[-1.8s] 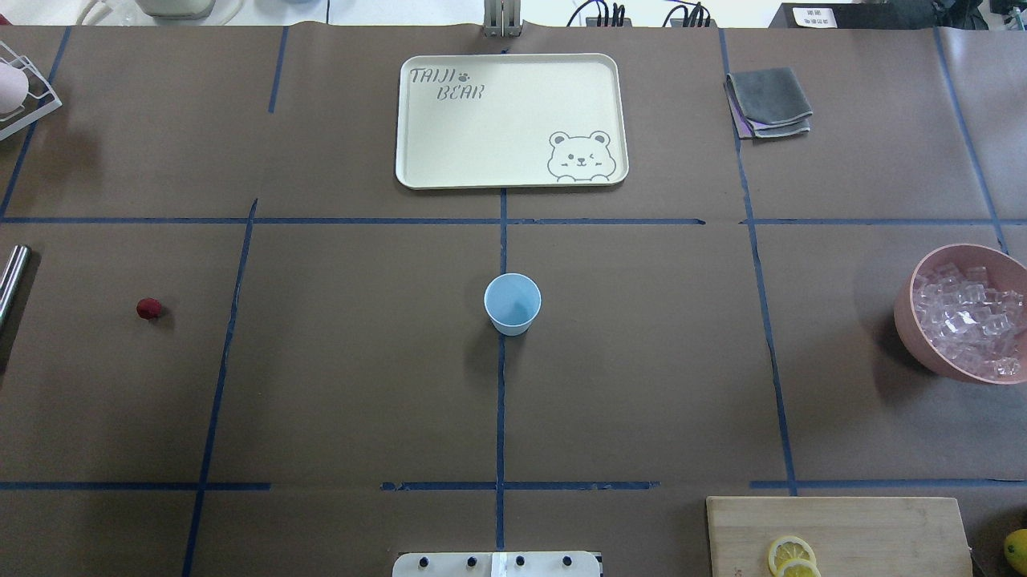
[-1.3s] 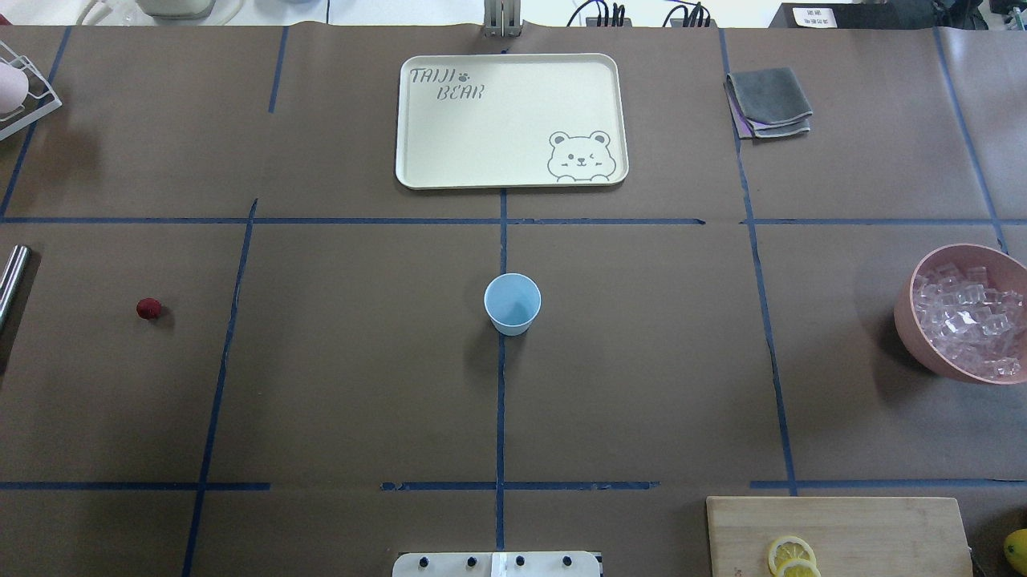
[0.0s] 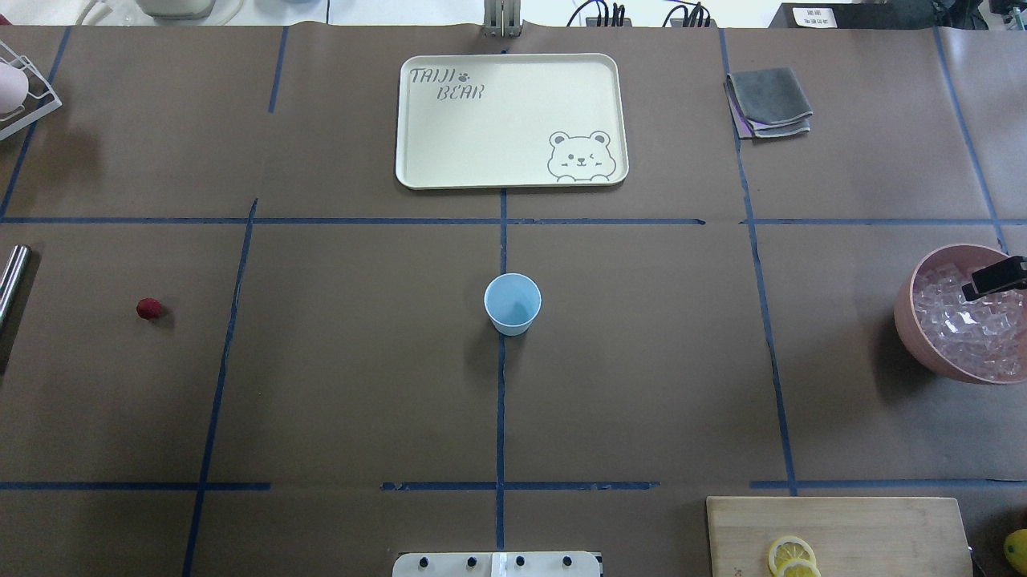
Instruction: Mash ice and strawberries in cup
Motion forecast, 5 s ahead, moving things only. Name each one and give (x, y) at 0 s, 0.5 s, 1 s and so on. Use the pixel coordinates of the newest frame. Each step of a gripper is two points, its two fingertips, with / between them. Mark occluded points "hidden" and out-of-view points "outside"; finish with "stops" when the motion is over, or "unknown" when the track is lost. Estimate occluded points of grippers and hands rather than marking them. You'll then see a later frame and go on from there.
clear ice cube: (968, 295) (968, 295) (967, 297) (961, 291) (900, 278) (744, 276) (589, 274) (538, 285) (513, 299) (509, 313) (509, 313)
robot's right gripper: (968, 293)/(1025, 286) (945, 300)/(999, 292) (950, 301)/(989, 296) (961, 296)/(975, 294) (915, 244)/(929, 244) (737, 238)/(751, 243) (564, 264)/(578, 273) (521, 290)/(534, 298) (509, 286)/(533, 300) (507, 261)/(560, 294) (652, 253)/(706, 286)

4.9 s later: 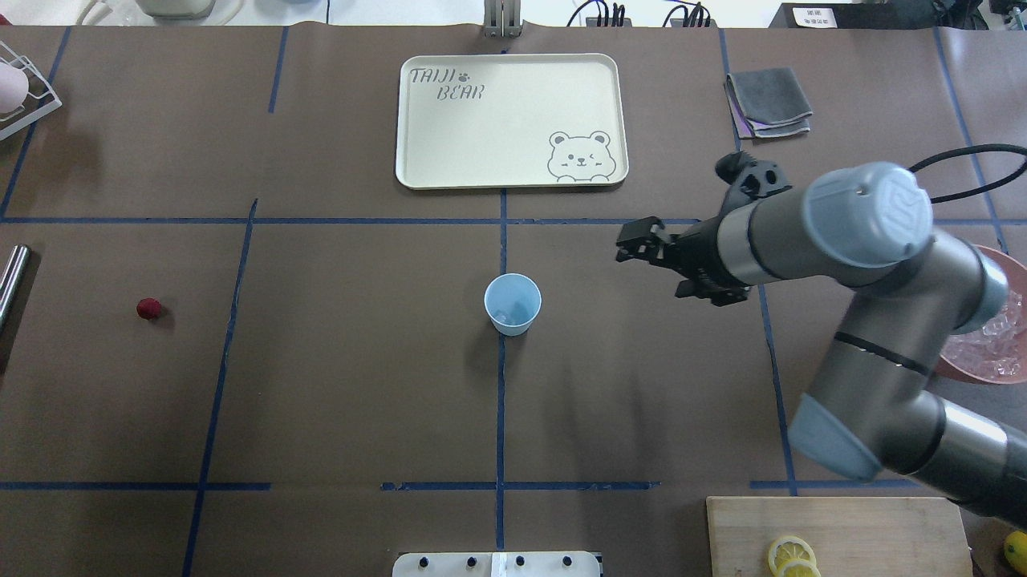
robot's right gripper: (619, 254)/(672, 287) (813, 252)/(869, 282) (945, 272)/(1002, 304) (966, 274)/(1018, 321) (969, 280)/(1008, 330) (948, 293)/(989, 339) (944, 294)/(984, 339) (938, 301)/(976, 344) (938, 306)/(971, 343) (941, 312)/(964, 338) (946, 316)/(958, 330)

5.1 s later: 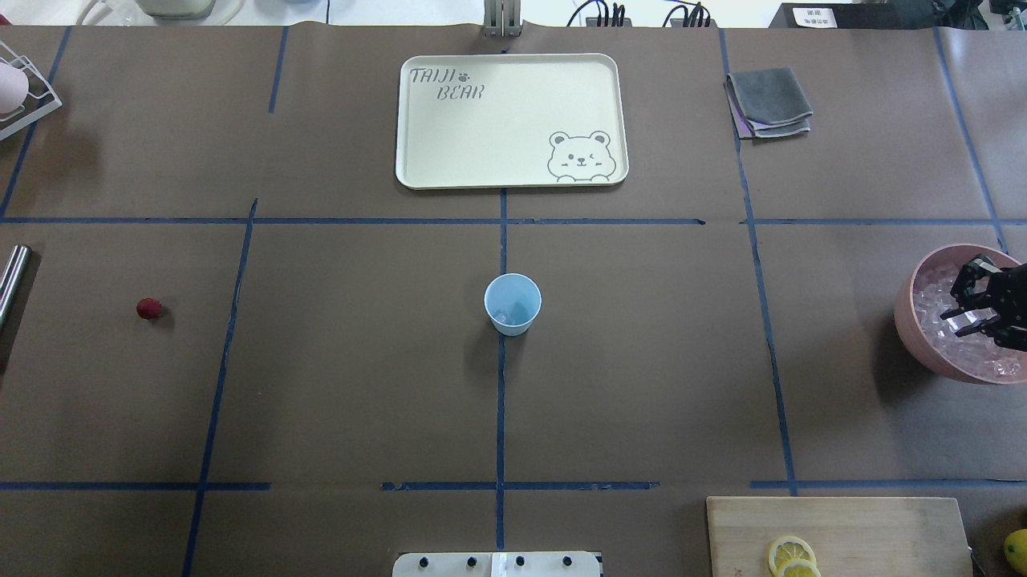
clear ice cube: (958, 322) (912, 289) (775, 277) (626, 276) (582, 286) (548, 296) (518, 306) stops
robot's right gripper: (946, 316)/(958, 329) (903, 285)/(915, 299) (728, 269)/(740, 283) (538, 270)/(550, 283) (489, 270)/(501, 282) (494, 279)/(509, 294) (492, 271)/(531, 309) (672, 251)/(719, 287) (869, 268)/(930, 290) (975, 318)/outside (989, 329)/outside

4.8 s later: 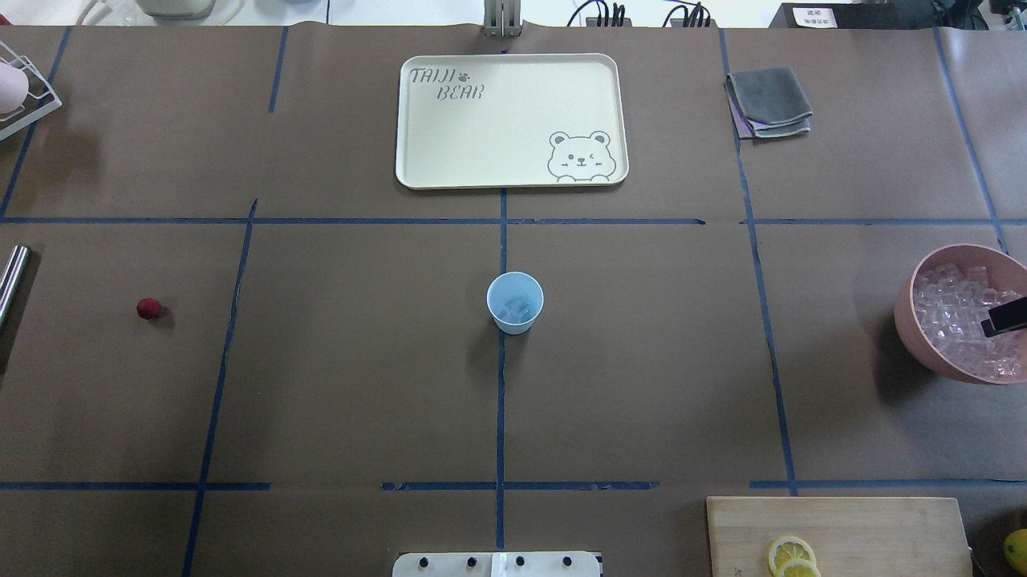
clear ice cube: (990, 325) (990, 325) (990, 325) (987, 328) (937, 290) (793, 278) (606, 295) (530, 298) (515, 303) stops
robot's right gripper: (987, 329)/outside (987, 331)/outside (970, 331)/(1025, 325) (980, 328)/(1001, 326) (939, 289)/(954, 287) (790, 265)/(804, 268) (593, 290)/(607, 297) (518, 290)/(532, 297) (506, 296)/(530, 308) (514, 281)/(569, 308) (675, 232)/(733, 262)

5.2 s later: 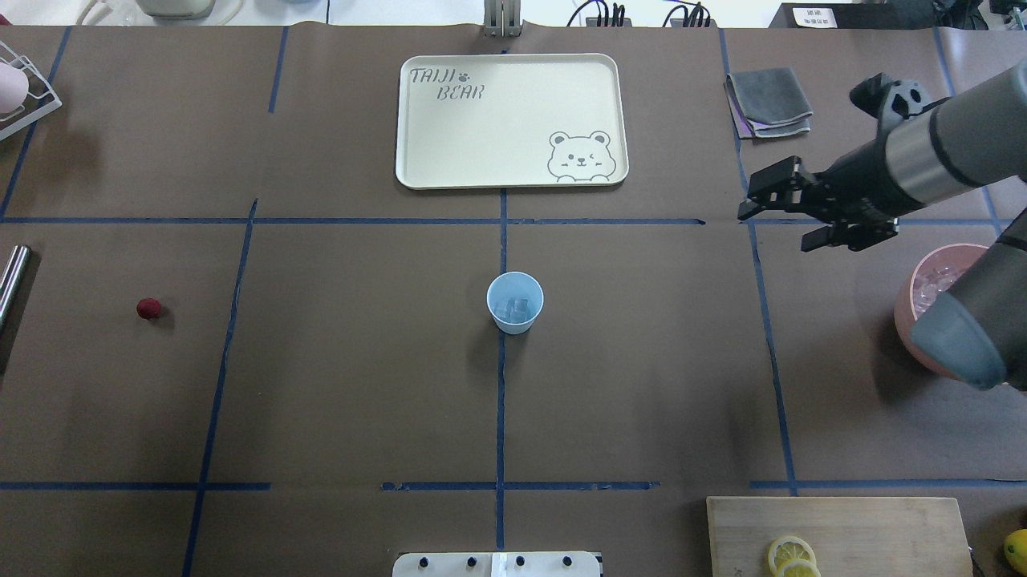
red strawberry: (149, 308) (149, 308) (149, 308) (149, 308) (149, 308) (153, 307) (182, 290) (316, 277) (457, 272) (521, 284) (525, 302)
robot's left gripper: outside (14, 299)/(76, 303) (108, 309)/(168, 311) (116, 312)/(176, 314) (121, 312)/(180, 314) (137, 313)/(175, 315) (174, 297)/(193, 298) (335, 265)/(354, 260) (471, 278)/(491, 271) (512, 284)/(531, 279) (501, 287)/(537, 277)
robot's right gripper: (746, 213)/(803, 242) (862, 201)/(918, 224) stops

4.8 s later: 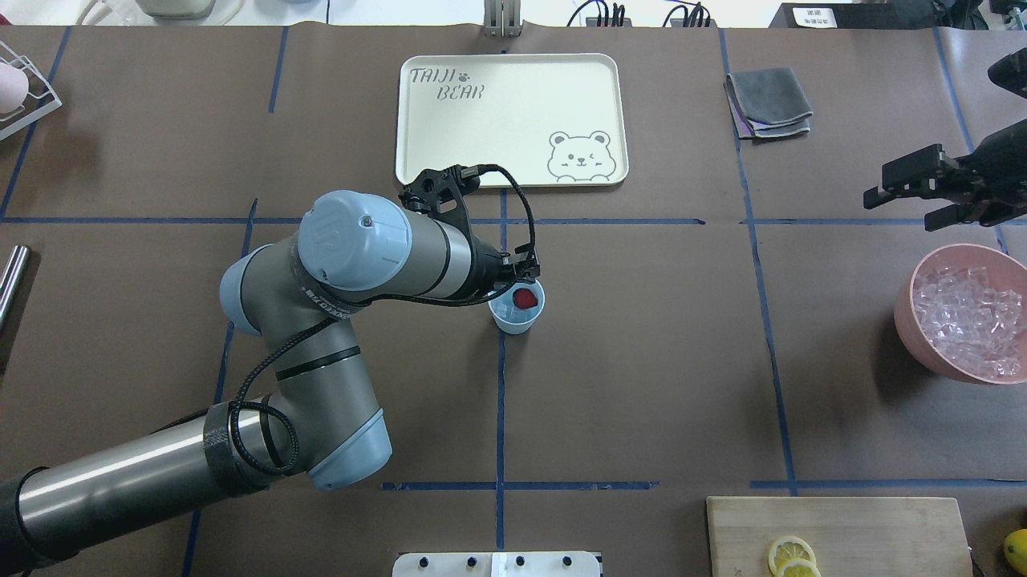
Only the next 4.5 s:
robot's left gripper: (509, 286)/(533, 279) (485, 283)/(537, 267) (353, 243)/(402, 231) (138, 216)/(184, 218) (12, 221)/(59, 227) outside/(35, 249) outside/(31, 258) outside/(40, 272) outside/(43, 279) outside/(39, 282)
robot's right gripper: (866, 202)/(923, 222) (867, 203)/(924, 224) (886, 198)/(943, 216) (902, 193)/(959, 210) (923, 185)/(981, 198) stops

